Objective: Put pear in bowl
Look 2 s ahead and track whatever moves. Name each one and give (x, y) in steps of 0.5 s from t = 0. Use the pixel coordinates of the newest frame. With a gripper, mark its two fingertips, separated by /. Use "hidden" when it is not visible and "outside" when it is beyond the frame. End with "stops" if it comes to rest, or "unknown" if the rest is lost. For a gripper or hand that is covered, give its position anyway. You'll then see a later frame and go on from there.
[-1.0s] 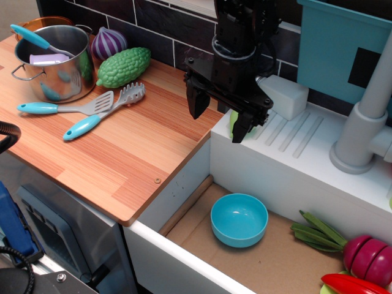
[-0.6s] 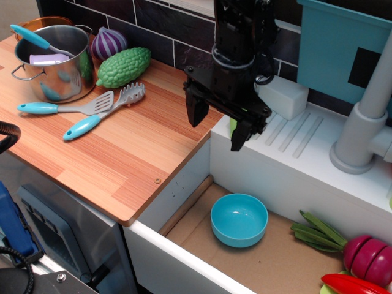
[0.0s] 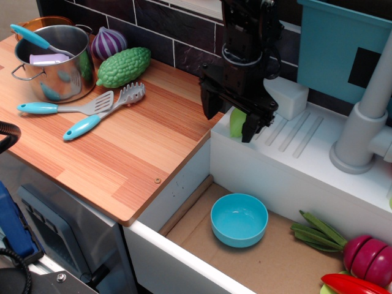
green toy pear: (241, 120) (239, 121) (236, 122) (250, 165) (245, 213)
black robot gripper: (209, 119)/(246, 142) (214, 123)/(249, 142) (216, 128)/(246, 143) (227, 161)/(262, 180) (219, 162)/(263, 185)

